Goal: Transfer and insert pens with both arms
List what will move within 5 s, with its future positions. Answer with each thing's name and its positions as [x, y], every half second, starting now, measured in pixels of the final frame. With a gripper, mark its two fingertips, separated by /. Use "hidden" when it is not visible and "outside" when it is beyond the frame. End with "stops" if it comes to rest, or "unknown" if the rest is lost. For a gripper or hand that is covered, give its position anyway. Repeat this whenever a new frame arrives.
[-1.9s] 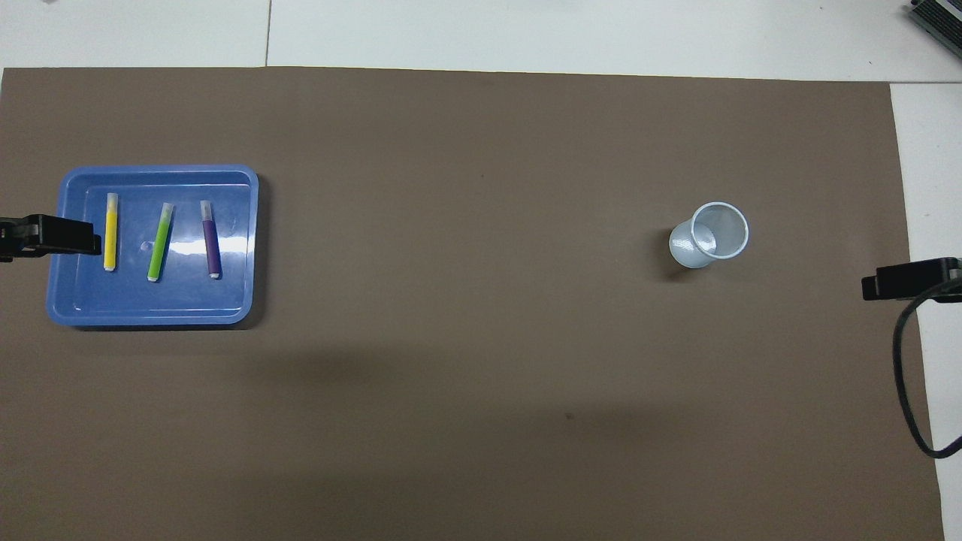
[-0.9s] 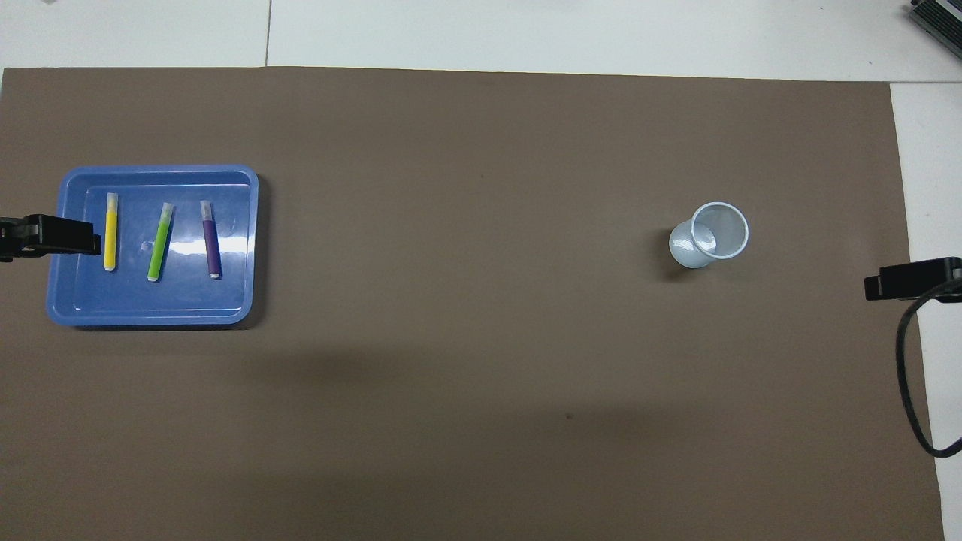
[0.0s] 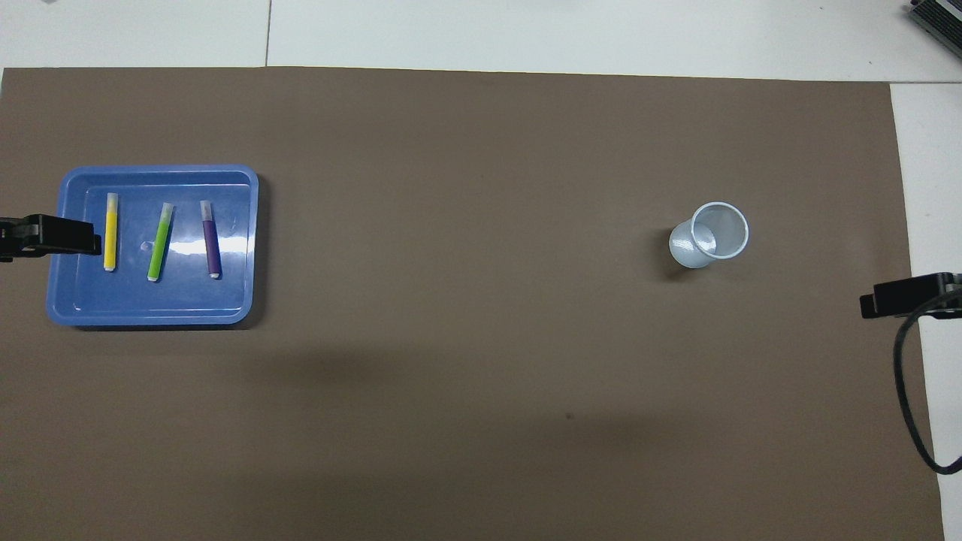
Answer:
robot's left gripper: [92, 244]/[8, 251] [92, 244]/[8, 251] [91, 244]/[7, 251] [77, 245]/outside [83, 244]/[2, 252] [92, 242]/[14, 251] [113, 229]/[40, 237] [163, 217]/[98, 226] [191, 199]/[131, 207] [211, 188]/[156, 196] [220, 201]/[168, 209]
robot's right gripper: [956, 311]/[869, 310] [958, 332]/[871, 333] [959, 337]/[871, 337] [956, 338]/[869, 338] [941, 327]/[856, 327] [915, 301]/[834, 301] [888, 273]/[812, 272] [833, 240]/[762, 233] [815, 243]/[746, 235] [779, 236]/[714, 227] [685, 214]/[624, 205]

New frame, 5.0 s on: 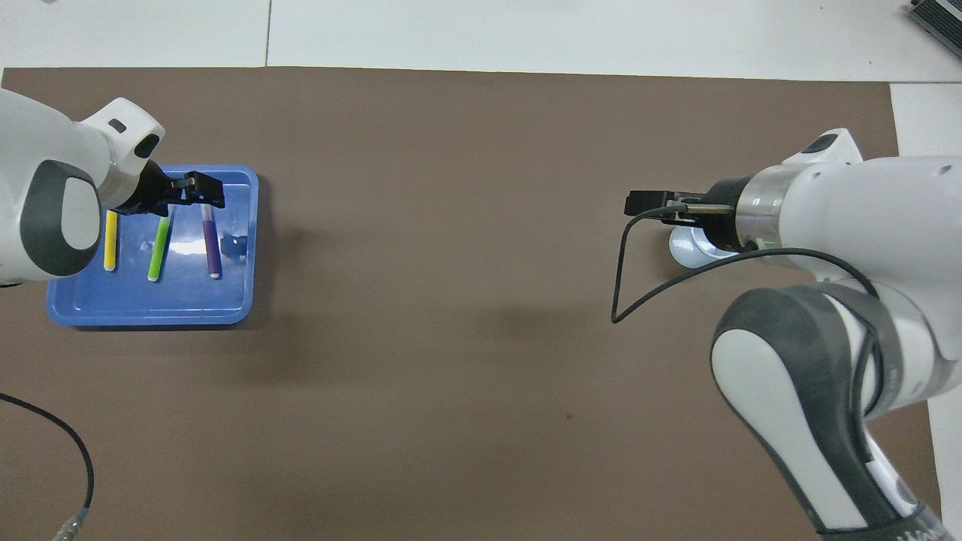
purple pen: [210, 239] [210, 239] [210, 239] [210, 239] [210, 239] [217, 239] [216, 238] [197, 230] [216, 240] [259, 239] [306, 231]
robot's left gripper: [220, 200]/[168, 209] [228, 209]/[178, 217] [235, 223]/[190, 230] [236, 235]/[196, 242] [236, 244]/[202, 250] [224, 248]/[214, 249] [223, 248]/[214, 249] [200, 240]/[190, 242] [221, 251]/[213, 254] [278, 239]/[273, 248] [320, 223]/[318, 234]
robot's right gripper: [686, 214]/[625, 205] [588, 214]/[529, 208] [544, 214]/[486, 207] [533, 199]/[474, 185] [531, 193]/[471, 180] [532, 191]/[472, 180] [537, 189]/[477, 181] [542, 195]/[483, 186] [494, 213]/[435, 185] [467, 226]/[409, 195] [441, 235]/[393, 208]

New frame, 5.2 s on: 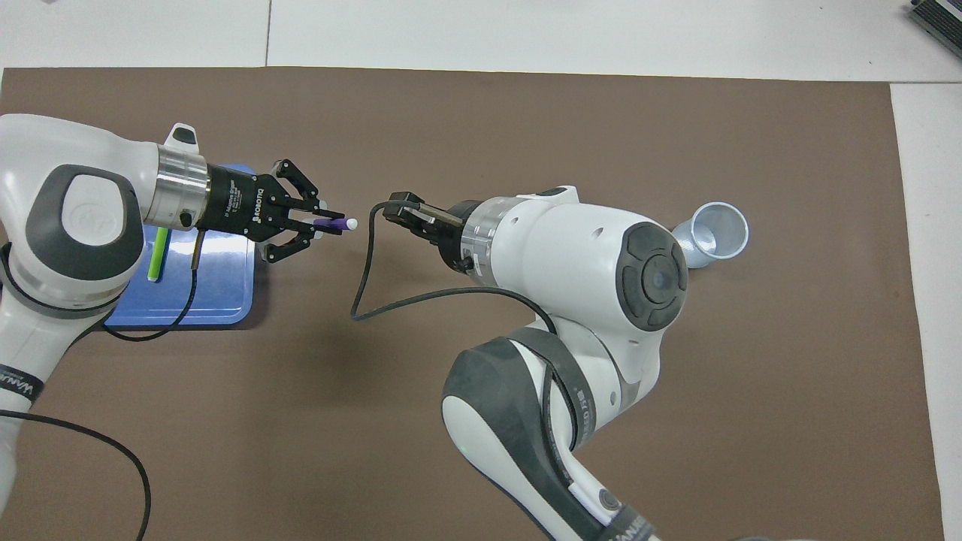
purple pen: [326, 225] [373, 221] [400, 221] [413, 221] [413, 221] [417, 219] [426, 216] [430, 214] [433, 212] [450, 210] [475, 208]
robot's left gripper: [339, 217]/[338, 228] [381, 208]/[381, 219] [407, 211]/[406, 222] [417, 215]/[417, 226] [416, 214]/[416, 225] [417, 212]/[416, 226] [405, 184]/[403, 248] [376, 200]/[359, 261] [316, 219]/[273, 261] [235, 215]/[177, 231] [186, 207]/[126, 208]
robot's right gripper: [433, 235]/[393, 213] [432, 230]/[392, 213] [434, 226]/[398, 215] [437, 217]/[407, 208] [432, 210]/[421, 207] [433, 209]/[422, 206] [440, 203]/[430, 201] [449, 197]/[439, 196] [449, 197]/[439, 196] [464, 194]/[453, 193] [490, 191]/[479, 191]

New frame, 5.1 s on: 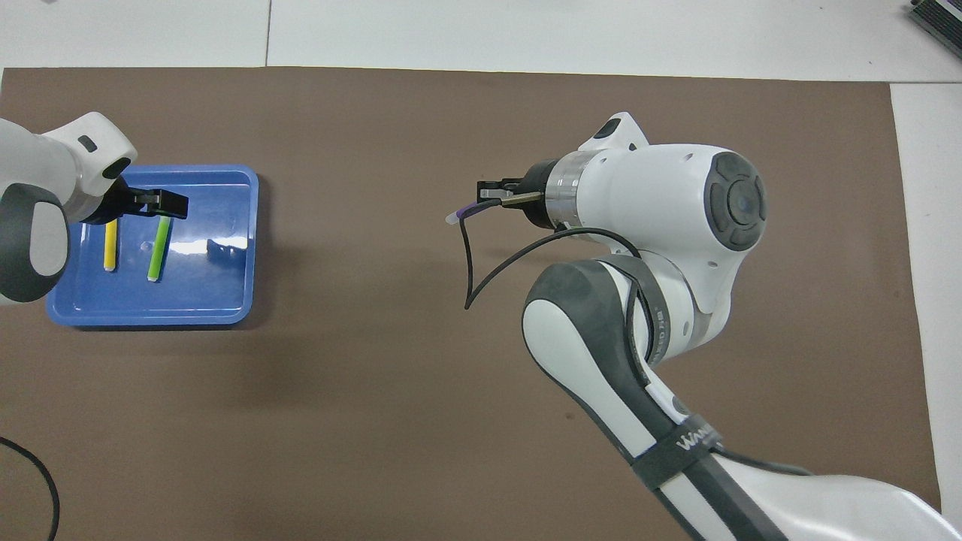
purple pen: [478, 207] [509, 210] [561, 202] [627, 196] [702, 197] [735, 215] [745, 229] [743, 240] [737, 239] [706, 243] [703, 234]
robot's left gripper: [182, 210]/[122, 208] [183, 214]/[128, 210] [181, 226]/[131, 227] [187, 234]/[139, 237] [181, 240]/[138, 243] [176, 242]/[145, 243] [181, 238]/[152, 239] [173, 242]/[164, 242] stops
robot's right gripper: [493, 191]/[483, 191] [525, 193]/[515, 194] [574, 183]/[563, 185] [663, 172]/[652, 173] [736, 172]/[726, 174] [768, 194]/[758, 195] [769, 211]/[759, 212] [769, 223]/[759, 224] [767, 217]/[757, 218] [781, 212]/[746, 217] [750, 204]/[710, 208]

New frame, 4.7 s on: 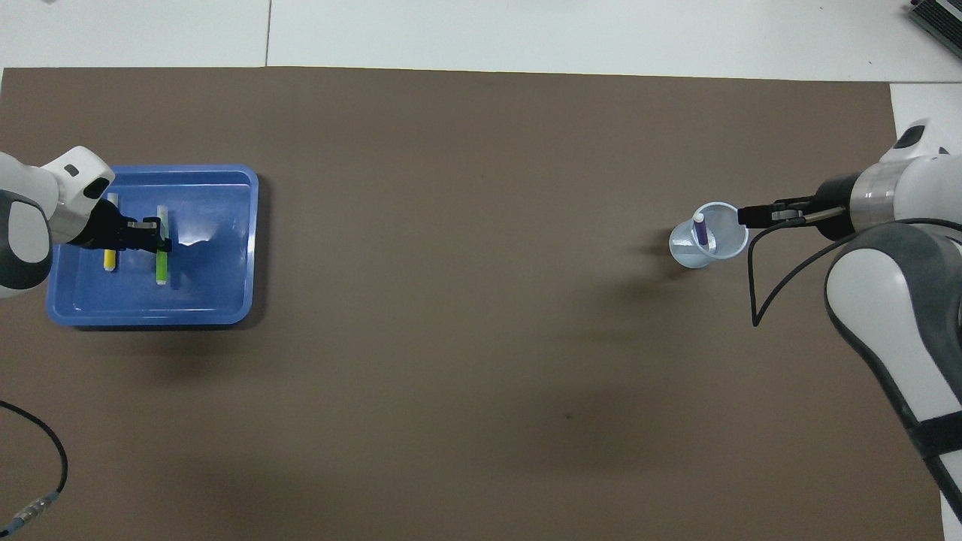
green pen: [162, 245] [171, 246] [194, 251] [235, 248] [282, 239] [328, 235] [372, 232] [399, 229] [410, 227] stops
robot's left gripper: [166, 244]/[158, 245] [172, 244]/[164, 246] [192, 251]/[184, 254] [240, 245]/[232, 252] [286, 235]/[281, 244] [343, 228]/[340, 239] [383, 225]/[380, 237] [412, 223]/[411, 234] [421, 217]/[420, 228] [429, 220]/[427, 232] [428, 220]/[427, 232]
robot's right gripper: [778, 211]/[741, 216] [724, 202]/[682, 205] [683, 200]/[638, 201] [633, 209]/[590, 208] [576, 214]/[535, 201] [505, 223]/[469, 198] [486, 231]/[451, 201] [460, 239]/[425, 207] [454, 244]/[421, 215] [446, 239]/[424, 221] [441, 232]/[431, 225]

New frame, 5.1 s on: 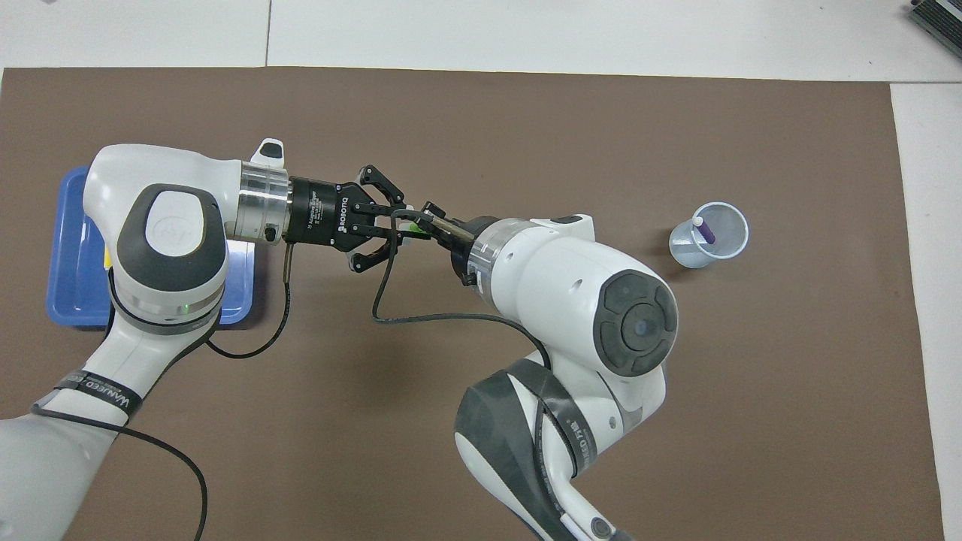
green pen: [415, 227] [436, 222] [515, 201] [585, 190] [640, 190] [696, 202] [728, 212] [733, 218] [730, 225] [713, 229] [708, 231]
robot's left gripper: [428, 220]/[427, 232] [426, 195]/[420, 252] [367, 213]/[341, 269] [297, 225]/[257, 268] [242, 230]/[190, 250] [179, 223]/[119, 223] [167, 221]/[111, 219] [136, 233]/[80, 233] [128, 239]/[74, 240] [131, 234]/[84, 236] [126, 227]/[93, 228]
robot's right gripper: [441, 232]/[431, 225] [449, 224]/[439, 218] [518, 199]/[507, 194] [609, 188]/[598, 185] [672, 178]/[661, 177] [726, 189]/[713, 190] [743, 202]/[730, 204] [752, 205]/[740, 207] [742, 217]/[730, 218] [754, 218]/[721, 221] [758, 218]/[711, 222]

